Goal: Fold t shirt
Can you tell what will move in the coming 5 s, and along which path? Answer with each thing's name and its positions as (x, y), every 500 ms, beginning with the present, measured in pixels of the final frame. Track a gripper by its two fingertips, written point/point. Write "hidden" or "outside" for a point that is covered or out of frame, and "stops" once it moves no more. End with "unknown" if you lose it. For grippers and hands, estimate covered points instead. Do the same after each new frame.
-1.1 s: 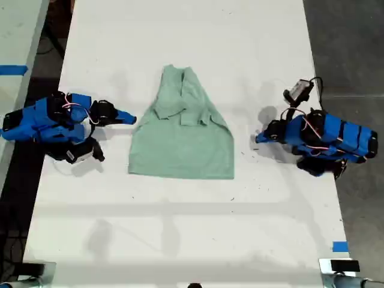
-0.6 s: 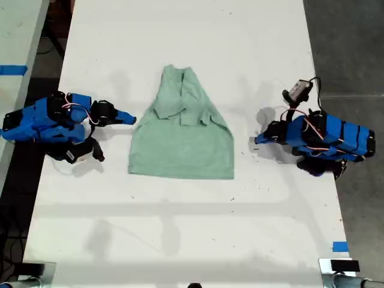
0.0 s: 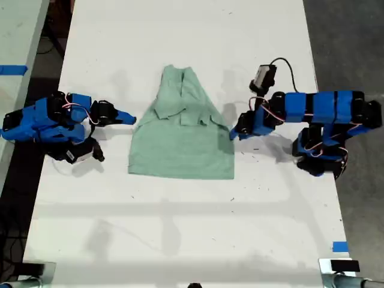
robot's right gripper: (237, 134)/(241, 135) (237, 147)/(245, 148) (223, 143)/(225, 143) (190, 147)/(192, 147) (194, 142)/(197, 142) (239, 144)/(239, 144) (248, 145)/(248, 145) stops

